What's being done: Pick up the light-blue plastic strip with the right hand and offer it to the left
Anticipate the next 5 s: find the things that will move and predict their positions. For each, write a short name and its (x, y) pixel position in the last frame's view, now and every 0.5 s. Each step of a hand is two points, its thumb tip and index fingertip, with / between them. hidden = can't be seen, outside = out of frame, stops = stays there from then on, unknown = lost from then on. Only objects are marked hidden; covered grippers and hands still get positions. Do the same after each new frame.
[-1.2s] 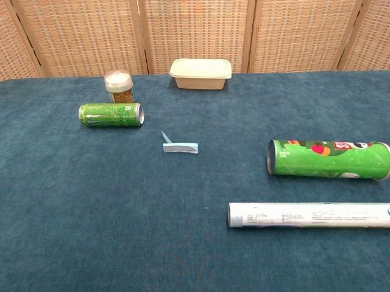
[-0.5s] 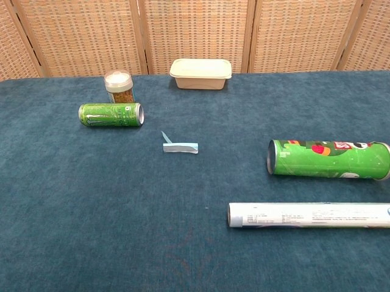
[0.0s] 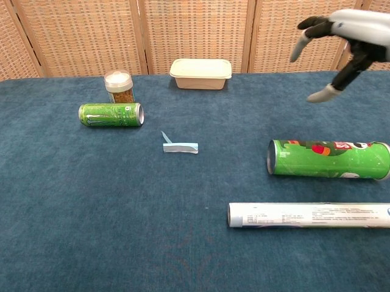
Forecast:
light-blue folded strip: (180, 148) (180, 148) (180, 148) (180, 148) (180, 148) (180, 148) (176, 143) (172, 132) (172, 126) stops
thin light-blue plastic slip: (167, 138) (167, 138) (167, 138) (167, 138) (167, 138) (167, 138) (162, 133) (154, 123) (152, 117) (150, 114) (154, 113)
left robot hand: outside outside outside outside outside outside outside outside (48, 108)/(75, 65) (108, 119)/(128, 90) (140, 119)/(154, 100)
right robot hand: (308, 100)/(292, 60) (214, 131)/(212, 111) (204, 138)/(202, 123) (194, 147)/(193, 135) (188, 150)/(189, 140) (186, 151)/(188, 143) (183, 146)/(185, 139) (180, 134)/(180, 128) (182, 127)/(181, 120) stops

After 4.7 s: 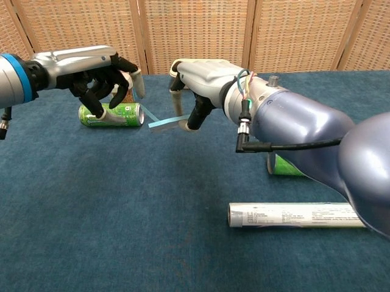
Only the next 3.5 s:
light-blue folded strip: (169, 123) (170, 125) (172, 122) (176, 118) (180, 116) (199, 122) (210, 145) (223, 155)
thin light-blue plastic slip: (149, 113) (157, 113) (159, 110) (161, 109) (161, 108) (121, 107) (99, 138) (96, 148)
left robot hand: (124, 121)/(141, 97) (151, 118)/(162, 103) (158, 113)/(162, 108) (158, 110)/(161, 107) (157, 108)/(160, 105) (117, 105)/(119, 102) (80, 124)/(100, 86) (50, 108)/(73, 46)
right robot hand: (180, 123)/(179, 117) (181, 125)/(180, 119) (183, 122)/(182, 115) (187, 119)/(187, 113) (191, 118)/(191, 112) (209, 122)/(207, 116) (217, 137)/(210, 118) (237, 118)/(223, 63)

